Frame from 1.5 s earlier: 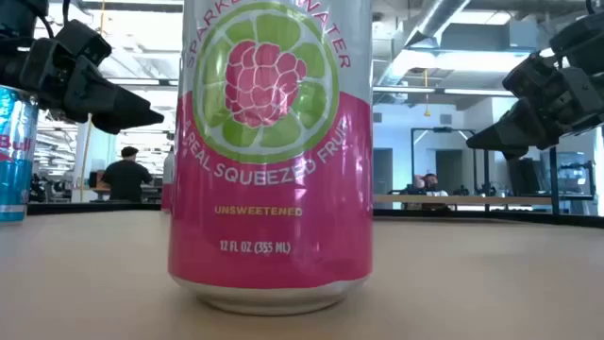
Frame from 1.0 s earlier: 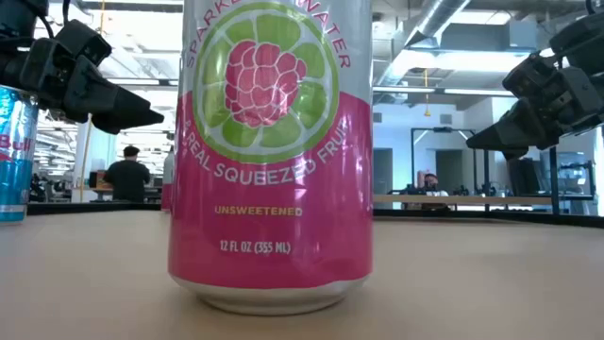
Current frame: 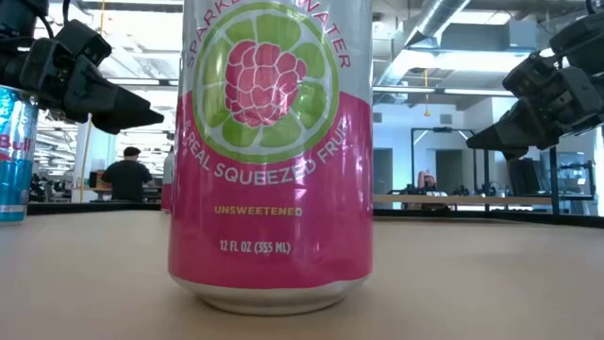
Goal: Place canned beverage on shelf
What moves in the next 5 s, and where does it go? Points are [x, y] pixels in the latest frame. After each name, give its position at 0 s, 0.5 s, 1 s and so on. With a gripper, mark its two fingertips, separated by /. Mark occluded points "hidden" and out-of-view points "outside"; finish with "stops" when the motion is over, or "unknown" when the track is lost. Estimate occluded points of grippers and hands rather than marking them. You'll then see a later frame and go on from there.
robot's left gripper: [162, 116]/[149, 105] [162, 117]/[149, 105] [162, 117]/[149, 105] [162, 117]/[149, 105] [162, 117]/[149, 105] [161, 121]/[151, 100] [162, 117]/[166, 105] [168, 61]/[159, 40] [168, 59]/[160, 41] [168, 61]/[156, 41] [168, 68]/[156, 48]
robot's right gripper: [469, 147]/[468, 148] [469, 148]/[468, 148] [469, 147]/[468, 148] [469, 147]/[468, 148] [469, 147]/[468, 148] [469, 147]/[468, 148] [454, 119]/[454, 120] [463, 18]/[462, 20] [499, 28]/[496, 37] [569, 39]/[567, 50] [579, 43]/[578, 66]

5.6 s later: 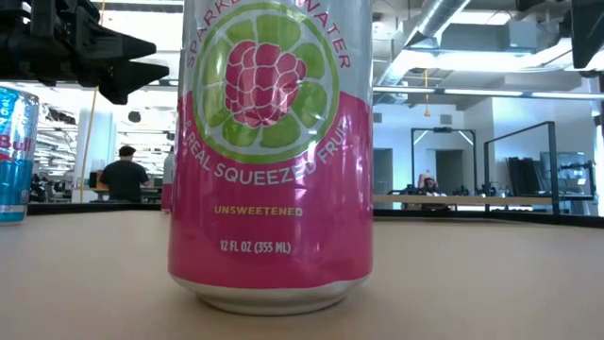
blue Red Bull can: hidden hidden hidden hidden hidden [583, 134] [453, 118] [371, 144] hidden hidden hidden
robot's right gripper: [587, 39]/[588, 65] outside outside outside outside [585, 77]/[582, 90] [447, 84]/[443, 89] [377, 122]/[374, 123] [364, 134]/[361, 137] [364, 133]/[362, 136] [365, 115]/[368, 118]

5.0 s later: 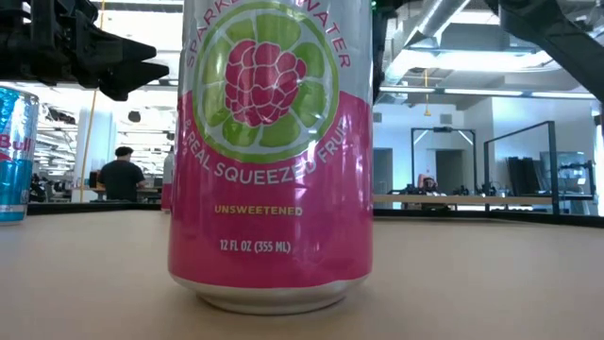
robot's right gripper: [365, 115]/[368, 118] [393, 114]/[398, 123] [365, 148]/[370, 154] [365, 171]/[366, 171] [365, 180]/[365, 180] [366, 173]/[366, 173] [358, 168]/[358, 168] [358, 164]/[358, 164] [358, 162]/[358, 162] [355, 159]/[355, 159] [353, 157]/[353, 157]

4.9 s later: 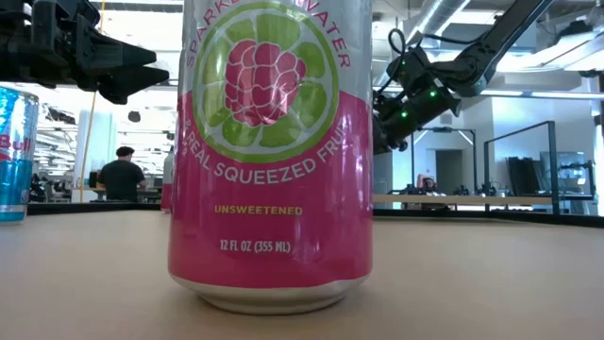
robot's left gripper: [168, 72]/[156, 57] [168, 72]/[156, 57] [168, 73]/[156, 58] [168, 71]/[156, 55] [168, 73]/[156, 57] [168, 73]/[156, 57] [168, 73]/[156, 57] [168, 73]/[156, 56] [168, 74]/[156, 59] [168, 80]/[155, 63] [167, 88]/[153, 73]
robot's right gripper: [352, 157]/[352, 157] [351, 154]/[352, 154] [346, 138]/[347, 138] outside outside outside outside outside outside outside outside

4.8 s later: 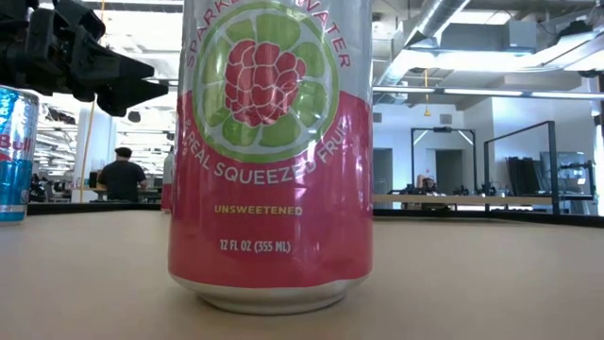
pink and white Spindrift can: [273, 111] [273, 111] [276, 111] [279, 111] [279, 111] [280, 111] [280, 111] [281, 111] [314, 126] [345, 142] [340, 144]
robot's right gripper: outside outside outside outside/[267, 7] outside outside outside/[272, 17] outside/[274, 16] [337, 2]/[306, 49] [373, 87]/[348, 110] [371, 80]/[345, 116]

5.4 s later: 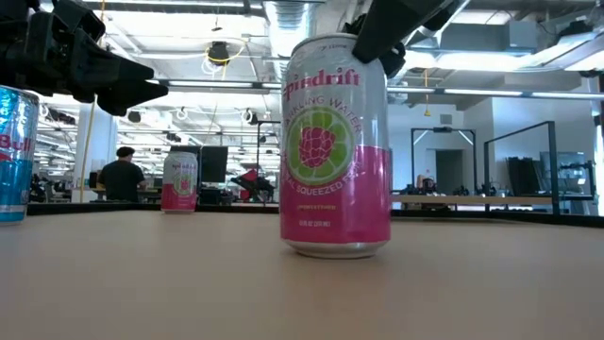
pink and white Spindrift can: [335, 145] [327, 144] [355, 143] [415, 130] [402, 134] [407, 160] [408, 161] [410, 161] stops
robot's right gripper: [356, 73]/[336, 114] [342, 68]/[325, 105] [372, 71]/[357, 90] [426, 93]/[420, 103] [405, 113]/[409, 119] [405, 133]/[412, 139] [405, 133]/[413, 141] [405, 134]/[414, 141] [405, 134]/[414, 141] [405, 135]/[417, 141] [402, 122]/[415, 129]

